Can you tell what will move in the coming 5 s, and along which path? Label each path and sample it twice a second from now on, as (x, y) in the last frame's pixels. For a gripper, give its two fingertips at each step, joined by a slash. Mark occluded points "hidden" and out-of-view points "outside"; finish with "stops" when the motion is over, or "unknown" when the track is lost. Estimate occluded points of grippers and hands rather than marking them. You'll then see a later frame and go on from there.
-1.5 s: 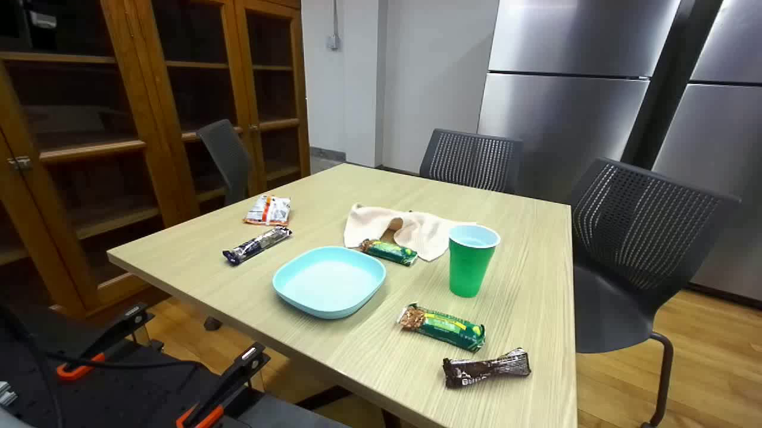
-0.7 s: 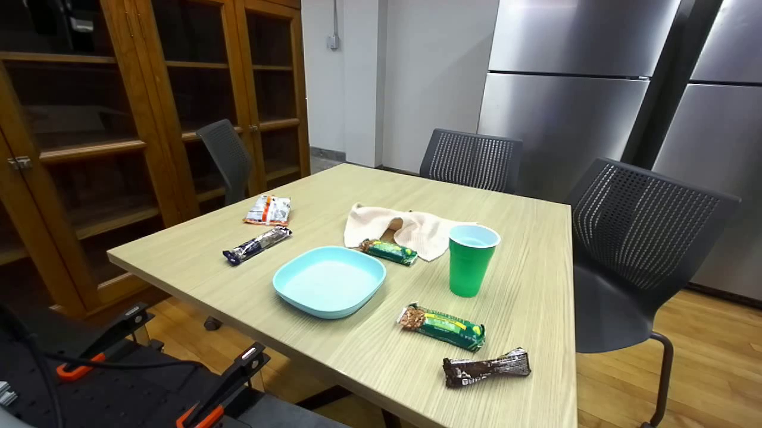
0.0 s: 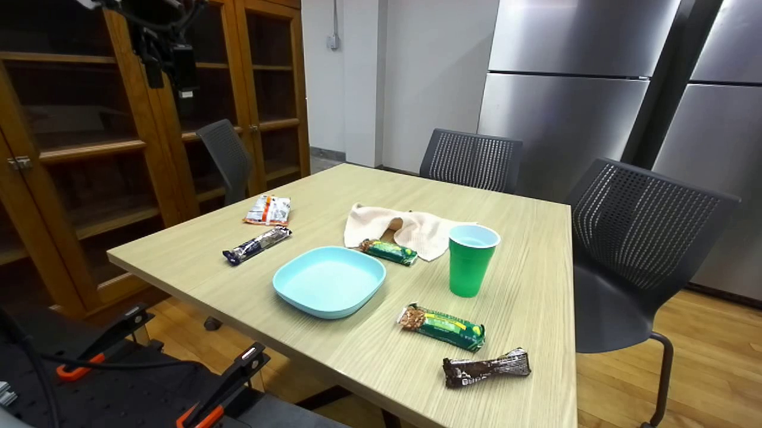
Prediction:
gripper: (188, 108)/(159, 87) (221, 153)/(196, 134) (246, 179)/(220, 166) (263, 194)/(237, 184) (271, 214)/(245, 205) (271, 216)/(246, 207) (272, 217)/(246, 208) (272, 240)/(245, 231) (279, 244)/(253, 236) (274, 246)/(257, 241) (269, 243)/(262, 241)

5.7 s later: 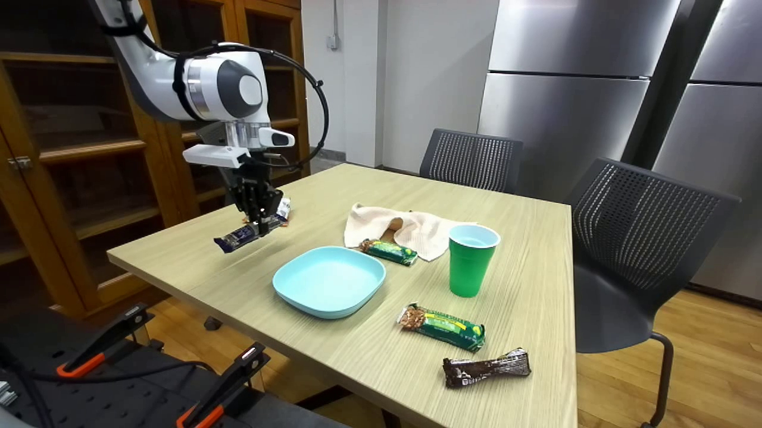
dark blue snack bar: (250, 233) (254, 230) (283, 235) (308, 246) (312, 255) (309, 259) (306, 264) stops
gripper: (264, 232)/(256, 231) (265, 228)/(257, 227) (299, 236)/(290, 234) (326, 245)/(317, 244) (330, 259)/(321, 257) (320, 266)/(310, 264) (328, 253)/(300, 247) (339, 232)/(307, 223) (352, 229)/(331, 211) (364, 227)/(349, 208) (363, 229)/(349, 209)

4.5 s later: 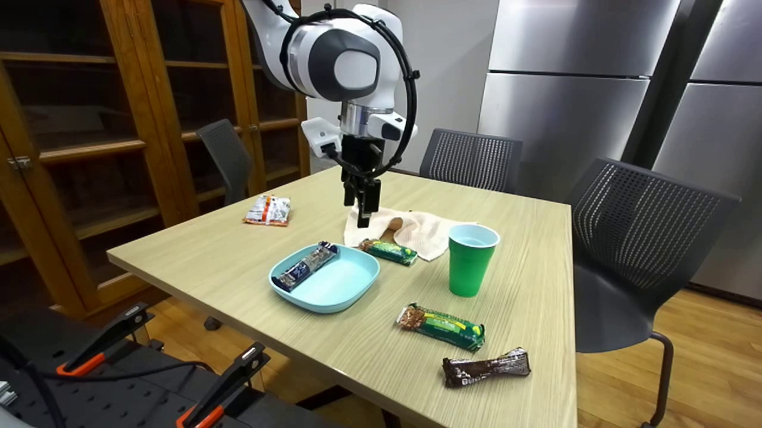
green granola bar: (388, 251) (388, 251) (388, 251) (388, 251) (388, 251) (388, 251) (388, 251) (389, 250) (389, 243) (379, 237) (364, 240)
gripper: (364, 227)/(348, 208) (364, 229)/(350, 209) (368, 228)/(364, 208) (380, 235)/(383, 215) (386, 249)/(392, 230) (389, 259)/(398, 241) (388, 262)/(397, 243) (390, 261)/(394, 251) (391, 256)/(395, 249) (387, 243)/(388, 235) (363, 250)/(359, 243)

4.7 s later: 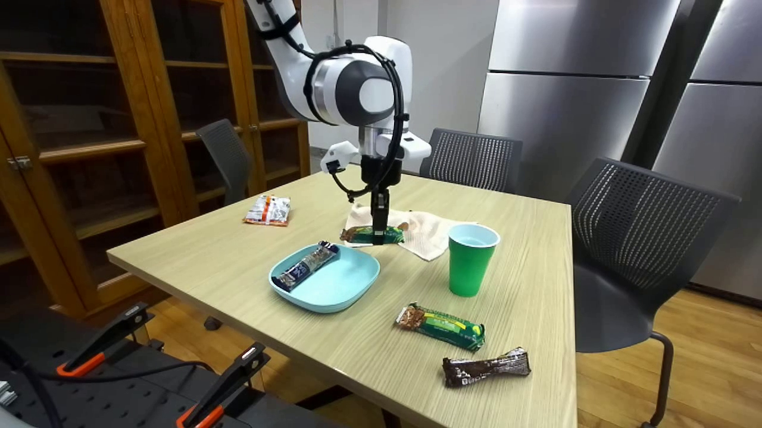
green granola bar: (373, 235) (357, 244) (341, 252) (329, 259) (324, 264) (325, 273) stops
gripper: (378, 245)/(377, 238) (353, 254)/(346, 247) (345, 260)/(334, 255) (340, 264)/(326, 262) (335, 265)/(321, 262) (345, 257)/(312, 252) (344, 249)/(318, 234) (356, 249)/(343, 226) (367, 257)/(368, 230) stops

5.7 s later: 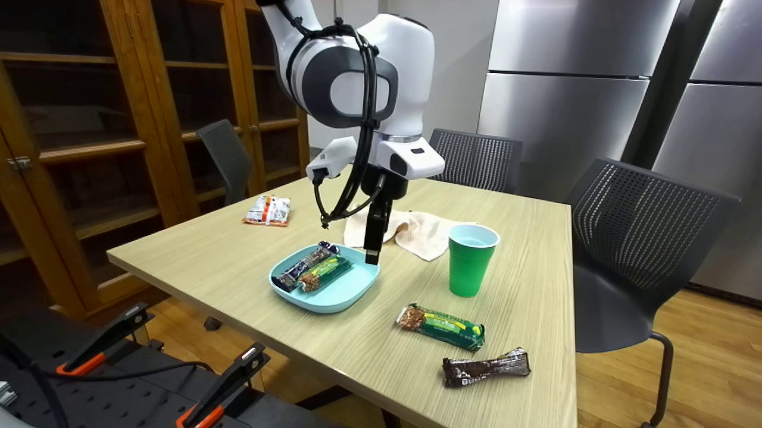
green granola bar: (442, 327) (442, 327) (442, 327) (442, 327) (442, 327) (443, 325) (441, 315) (426, 296) (404, 279) (378, 262) (353, 256)
gripper: (374, 263)/(378, 236) (398, 283)/(404, 253) (418, 303)/(428, 271) (433, 325)/(443, 292) (429, 339)/(439, 305) (431, 337)/(439, 308) (431, 328)/(435, 314) (417, 312)/(420, 298) (387, 289)/(387, 275) (367, 271)/(360, 260) (350, 268)/(337, 260)

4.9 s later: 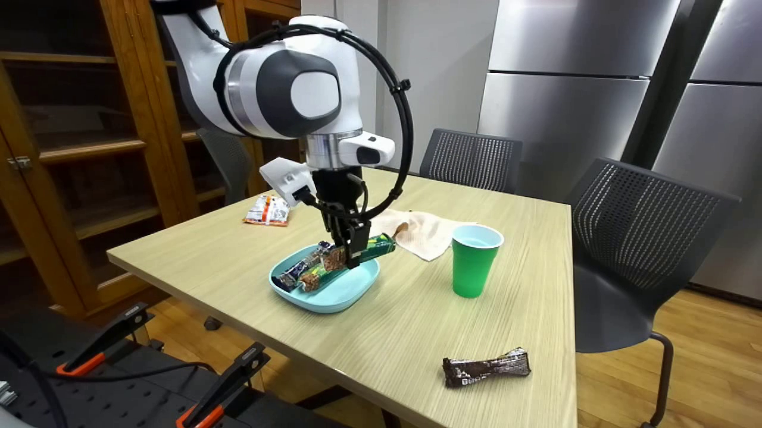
green granola bar: (358, 252) (342, 263) (340, 266) (336, 272) (342, 284) stops
gripper: (354, 266)/(343, 258) (349, 273)/(332, 269) (344, 277)/(325, 277) (340, 283)/(321, 283) (341, 278)/(307, 271) (349, 267)/(320, 248) (365, 272)/(345, 245) (399, 288)/(389, 252) (437, 304)/(426, 263) (469, 342)/(451, 297) (494, 382)/(468, 331)

